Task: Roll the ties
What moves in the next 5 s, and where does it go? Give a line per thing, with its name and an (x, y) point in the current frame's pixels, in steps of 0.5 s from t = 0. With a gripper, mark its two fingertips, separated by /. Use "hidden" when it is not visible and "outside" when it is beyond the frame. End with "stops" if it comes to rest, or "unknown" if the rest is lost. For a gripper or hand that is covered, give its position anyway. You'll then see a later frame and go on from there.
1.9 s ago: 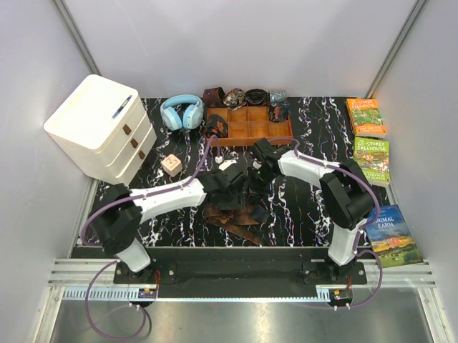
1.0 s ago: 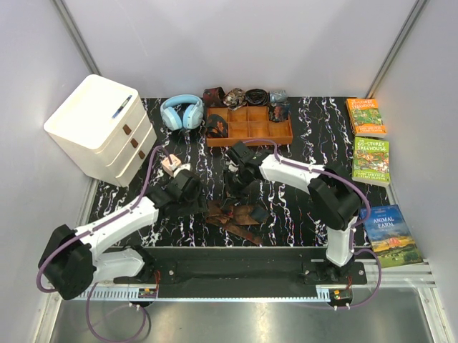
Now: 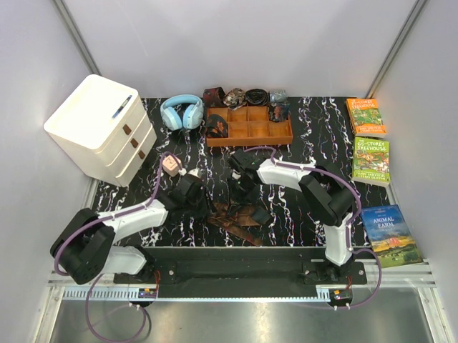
brown patterned tie: (236, 219) (231, 219) (221, 223) (220, 225) (223, 227) (228, 230) (229, 230) (229, 232) (228, 232) stops
left gripper: (208, 217)/(215, 209) (204, 212)/(212, 206) (207, 210)/(215, 205) (213, 215)/(222, 212) (224, 220)/(233, 217) (239, 228)/(249, 226) (240, 233)/(252, 230) (235, 241)/(248, 233) (237, 242)/(251, 232) (237, 242)/(251, 232) (231, 243)/(239, 226)
right gripper: (228, 212)/(235, 214) (224, 211)/(231, 212) (218, 207)/(225, 209) (225, 205)/(232, 207) (241, 201)/(250, 203) (254, 190)/(264, 192) (250, 183)/(259, 185) (237, 189)/(246, 191) (230, 193)/(239, 195) (224, 194)/(232, 197) (224, 195)/(233, 197)

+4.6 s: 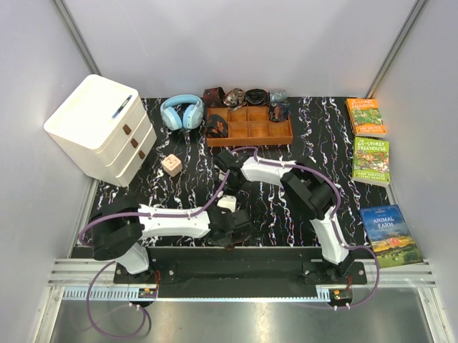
left gripper: (237, 242)/(251, 232) (230, 243)/(237, 225) (222, 243)/(222, 218) (204, 243)/(196, 218) (212, 239)/(195, 218) (217, 236)/(198, 216) (221, 232)/(202, 213) stops
right gripper: (223, 194)/(232, 197) (224, 195)/(233, 197) (224, 196)/(234, 198) (225, 197)/(236, 199) (226, 201)/(237, 202) (227, 204)/(238, 206) (228, 209)/(238, 210) stops

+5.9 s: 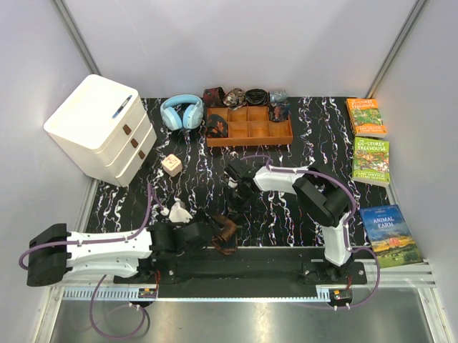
brown patterned tie: (224, 232) (224, 232) (222, 233) (219, 235) (214, 229) (212, 189) (223, 146) (235, 124) stops
left gripper: (223, 231)/(207, 213) (224, 232)/(207, 214) (221, 234)/(209, 217) (215, 235)/(208, 221) (211, 234)/(205, 220) (213, 197)/(205, 185) (227, 153)/(220, 141) (239, 132)/(234, 118) (243, 131)/(238, 118) stops
right gripper: (230, 216)/(239, 218) (230, 218)/(239, 220) (229, 219)/(238, 221) (228, 218)/(238, 220) (243, 204)/(252, 207) (260, 196)/(266, 201) (261, 192)/(268, 200) (259, 189)/(266, 199) stops

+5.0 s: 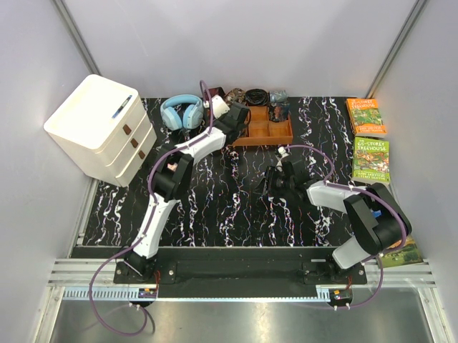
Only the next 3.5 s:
left gripper: (245, 129)/(240, 117) (247, 129)/(242, 117) (249, 131)/(243, 116) (232, 147)/(221, 131) (208, 169)/(196, 152) (192, 188)/(181, 170) (192, 192)/(184, 175) (193, 195)/(185, 178)
right gripper: (257, 188)/(266, 196) (257, 188)/(266, 196) (257, 188)/(266, 196) (256, 189)/(267, 196) (258, 178)/(271, 187) (272, 161)/(283, 174) (295, 167)/(305, 180) (315, 165)/(323, 178)

